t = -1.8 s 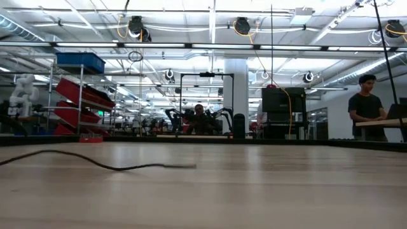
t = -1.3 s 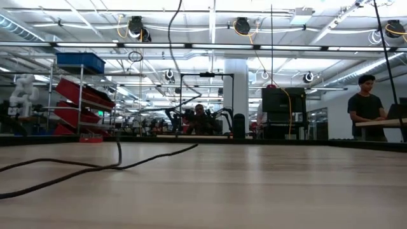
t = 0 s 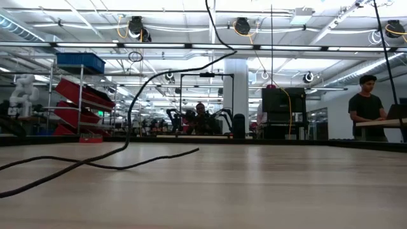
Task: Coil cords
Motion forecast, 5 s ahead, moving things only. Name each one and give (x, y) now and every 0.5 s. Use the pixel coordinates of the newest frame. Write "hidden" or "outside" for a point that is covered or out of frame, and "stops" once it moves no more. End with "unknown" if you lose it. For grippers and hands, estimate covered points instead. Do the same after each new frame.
black cord: (126, 141) (126, 142) (113, 143) (92, 135) (71, 125) (70, 127) (79, 135) (57, 121) (77, 137) (80, 140) (84, 148)
black cord spool: hidden hidden hidden hidden hidden hidden hidden (151, 3) (132, 3) (141, 0) hidden

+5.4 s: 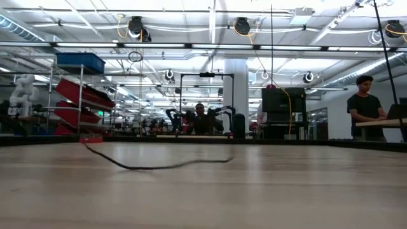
black cord: (127, 156) (108, 156) (232, 132) (229, 139) (245, 143) (245, 143) (245, 141) (209, 143) (148, 148) (111, 144) (93, 133)

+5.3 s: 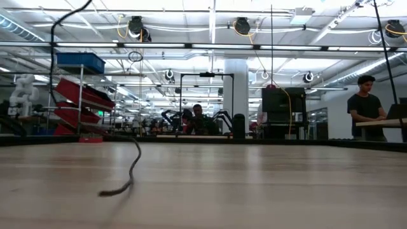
black cord: (83, 127) (71, 130) (73, 129) (73, 129) (102, 139) (134, 152) (124, 151) (123, 182) (176, 146) (152, 147) (99, 176)
black cord spool: hidden hidden (177, 3) (174, 11) (172, 17) (173, 19) (170, 11) hidden hidden hidden hidden

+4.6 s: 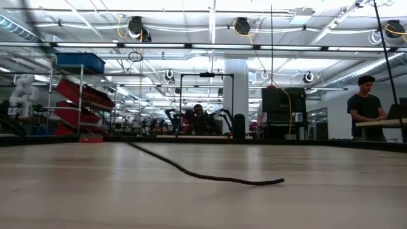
black cord: (143, 150) (88, 183) (71, 194) (72, 194) (72, 192) (62, 189) (57, 187) (65, 185) (69, 177) (64, 165) (67, 163)

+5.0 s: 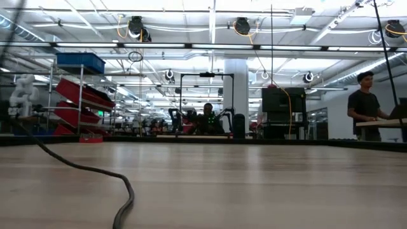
black cord: (67, 163) (67, 174) (129, 145) (175, 124) (183, 136) (138, 137) (127, 161) (116, 185) (106, 199) (112, 195) (114, 194)

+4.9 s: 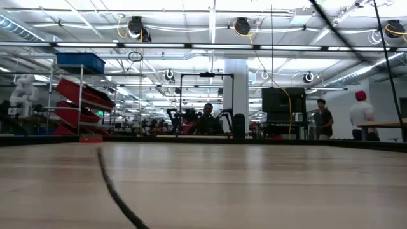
black cord: (116, 197) (108, 180) (80, 169) (133, 163) (235, 165) (221, 164) (211, 164) stops

